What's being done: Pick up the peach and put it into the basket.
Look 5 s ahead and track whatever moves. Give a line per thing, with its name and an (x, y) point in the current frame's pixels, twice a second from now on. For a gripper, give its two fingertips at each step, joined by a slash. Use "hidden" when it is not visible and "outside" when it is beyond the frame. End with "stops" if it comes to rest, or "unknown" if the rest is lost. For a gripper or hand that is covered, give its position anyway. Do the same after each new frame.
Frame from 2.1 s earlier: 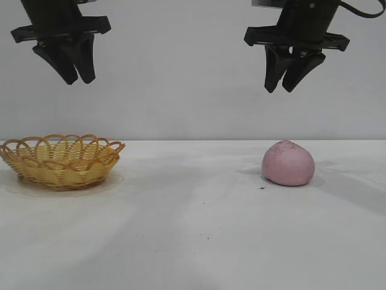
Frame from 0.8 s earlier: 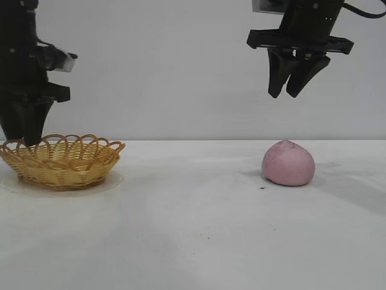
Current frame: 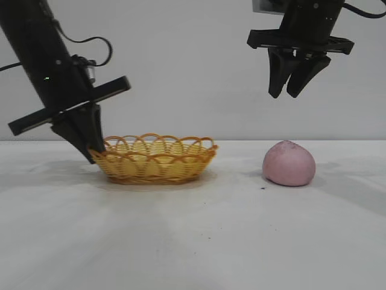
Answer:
yellow wicker basket: (154, 159) (181, 164) stops
pink peach: (288, 164) (288, 164) (288, 164) (288, 164) (288, 164) (288, 164) (288, 164) (288, 164) (288, 164) (288, 164) (268, 154)
left gripper: (92, 163)/(101, 155) (111, 160)/(128, 150) (93, 110)/(130, 97) (34, 110)/(68, 111) outside outside outside outside outside outside outside
right gripper: (274, 97)/(294, 97) (274, 97)/(294, 97) (273, 97)/(293, 97) (273, 98)/(293, 98) (274, 99)/(293, 98) (272, 98)/(292, 98) (269, 97)/(289, 97) (270, 98)/(290, 99) (274, 103)/(294, 104) (289, 128)/(305, 128) (275, 143)/(283, 142)

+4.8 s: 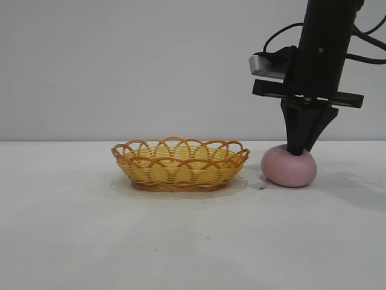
pink peach: (289, 166) (225, 131) (182, 126) (188, 151) (189, 154) stops
right gripper: (295, 155)/(303, 153) (233, 118)/(241, 117) (185, 111)/(193, 110) (208, 117)/(220, 116) (240, 97)/(257, 97) (296, 81)/(317, 82) (355, 59)/(377, 59) outside outside outside outside

